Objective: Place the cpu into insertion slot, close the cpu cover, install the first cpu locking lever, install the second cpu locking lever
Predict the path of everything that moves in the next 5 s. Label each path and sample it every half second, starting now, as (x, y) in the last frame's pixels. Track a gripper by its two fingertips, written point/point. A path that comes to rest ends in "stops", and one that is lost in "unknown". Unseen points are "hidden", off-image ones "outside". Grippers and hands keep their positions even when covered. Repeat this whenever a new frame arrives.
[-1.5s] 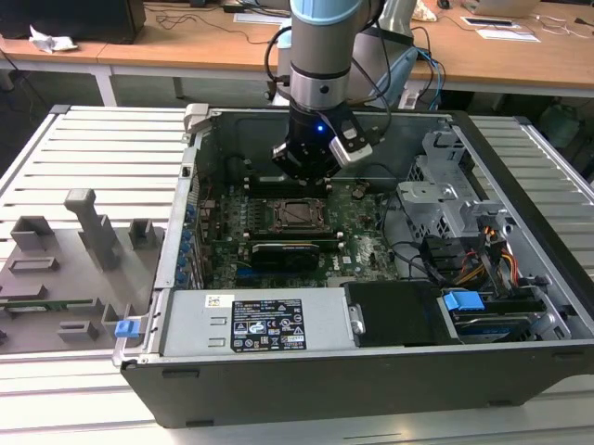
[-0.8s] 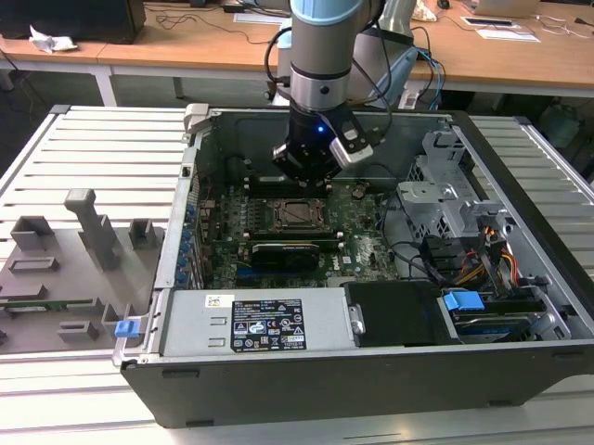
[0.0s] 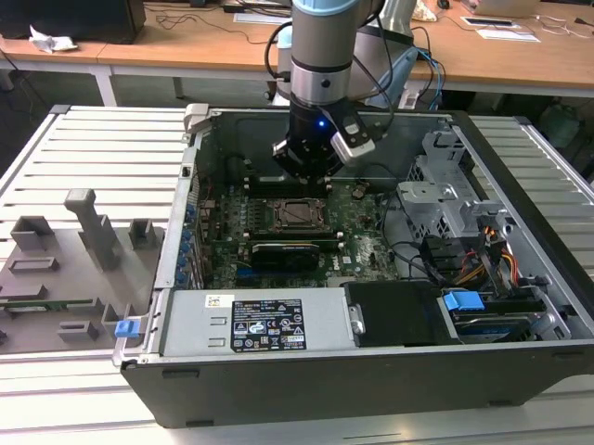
gripper: (311, 194)/(310, 194) (311, 198)/(311, 198) (312, 201)/(311, 201) (312, 203)/(312, 203) (312, 201)/(312, 201) (312, 201)/(312, 201) (313, 206)/(313, 206) (313, 209)/(313, 209) (314, 211)/(313, 211) stops

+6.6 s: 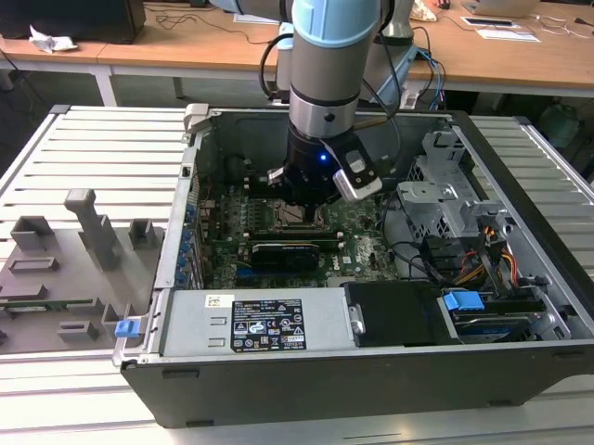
metal cpu locking lever: (300, 219) (299, 221) (298, 223) (297, 225) (296, 227) stops
gripper: (309, 220)/(309, 220) (303, 221)/(303, 221) (297, 223)/(296, 223) (294, 224)/(293, 224) (286, 226)/(286, 227) (284, 229)/(284, 229) (283, 230)/(282, 230) (279, 228)/(278, 228) (275, 229)/(274, 229) stops

